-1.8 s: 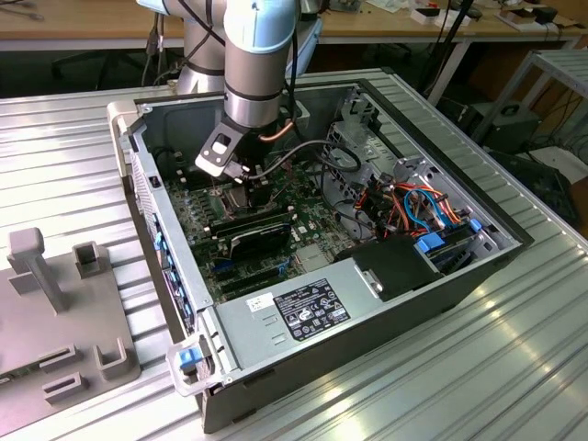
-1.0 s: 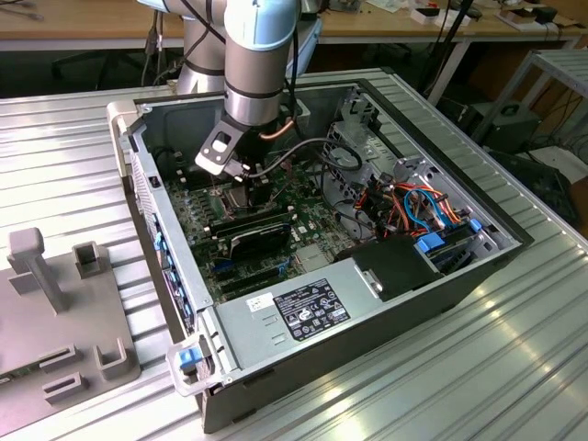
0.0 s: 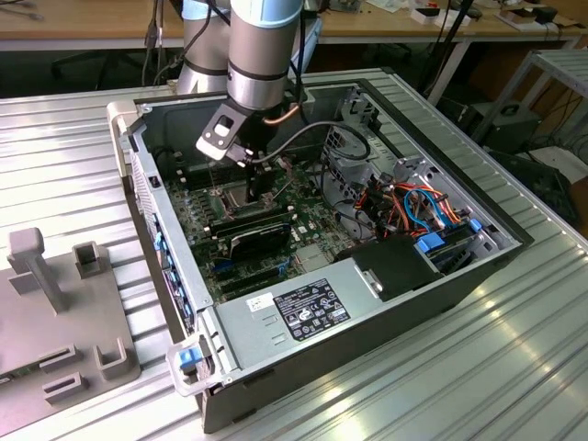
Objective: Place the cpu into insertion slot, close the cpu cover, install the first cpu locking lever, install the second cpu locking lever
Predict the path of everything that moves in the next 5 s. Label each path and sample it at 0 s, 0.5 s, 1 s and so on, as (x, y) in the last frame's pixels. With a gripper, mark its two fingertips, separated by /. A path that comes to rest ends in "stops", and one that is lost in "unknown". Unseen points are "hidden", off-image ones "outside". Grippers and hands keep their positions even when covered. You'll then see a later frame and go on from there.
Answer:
gripper: (253, 198)/(240, 174) (251, 195)/(241, 178) (248, 191)/(244, 183) (246, 187)/(246, 187) (246, 187)/(246, 187) (246, 187)/(246, 187) (246, 187)/(246, 187) (246, 185)/(246, 184) (247, 181)/(247, 180) stops

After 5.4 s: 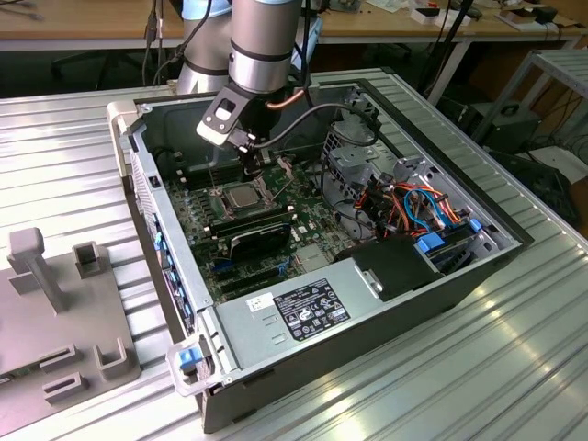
gripper: (247, 178)/(247, 178) (248, 178)/(248, 178) (252, 177)/(251, 177) (261, 175)/(261, 175) (262, 174)/(262, 173) (262, 171)/(262, 170) (263, 170)/(263, 170) (264, 170)/(264, 170) (271, 168)/(271, 168) (273, 167)/(273, 167) (277, 165)/(277, 165)

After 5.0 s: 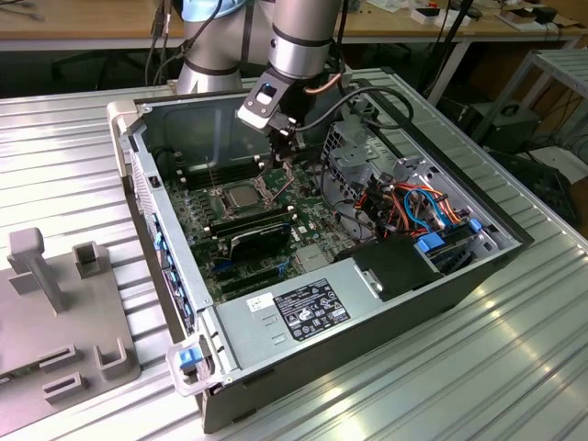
gripper: (277, 165)/(277, 165) (283, 164)/(283, 164) (288, 163)/(288, 162) (292, 160)/(292, 160) (298, 159)/(298, 158) (300, 159)/(299, 159) (299, 163)/(298, 163) (297, 165)/(297, 165) (290, 167)/(290, 166) stops

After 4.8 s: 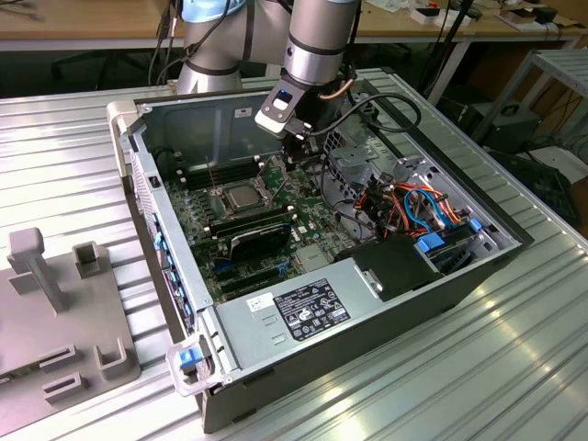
metal cpu socket cover: (270, 179) (270, 179) (269, 179) (268, 179) (267, 179) (265, 179) (263, 178) (260, 181) (255, 185) (250, 189) (245, 193)
gripper: (288, 167)/(288, 167) (287, 167)/(287, 167) (286, 168)/(286, 167) (284, 168)/(284, 168) (281, 169)/(281, 168) (279, 169)/(278, 169) (275, 170)/(275, 170) (271, 171)/(271, 171) stops

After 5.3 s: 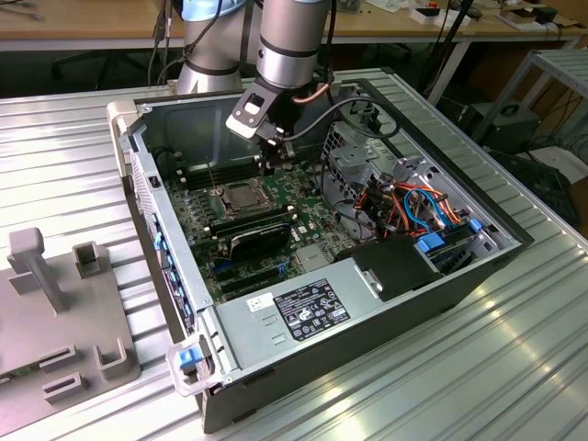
gripper: (267, 172)/(267, 172) (266, 172)/(266, 172) (266, 172)/(266, 172) (265, 173)/(265, 172) (265, 173)/(265, 172) (264, 173)/(264, 173) (264, 173)/(264, 173) (264, 173)/(263, 173) (263, 173)/(263, 173) (262, 173)/(262, 173) (240, 183)/(240, 182)

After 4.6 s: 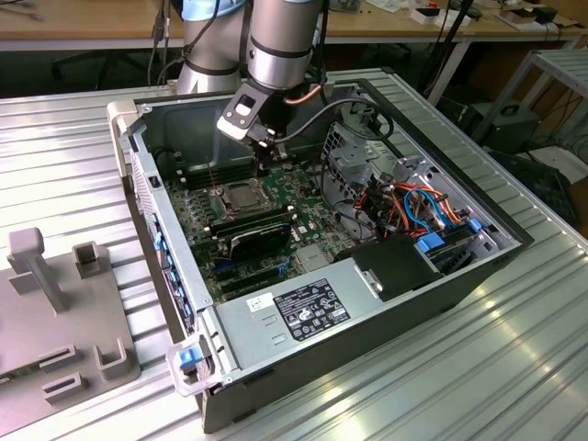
gripper: (262, 173)/(261, 173) (239, 184)/(239, 183) (238, 188)/(238, 187) (237, 188)/(237, 188) (237, 189)/(237, 188) (236, 190)/(236, 190) (234, 193)/(234, 192) (233, 195)/(233, 195) (233, 194)/(233, 194) (235, 193)/(235, 193) (244, 191)/(243, 191)

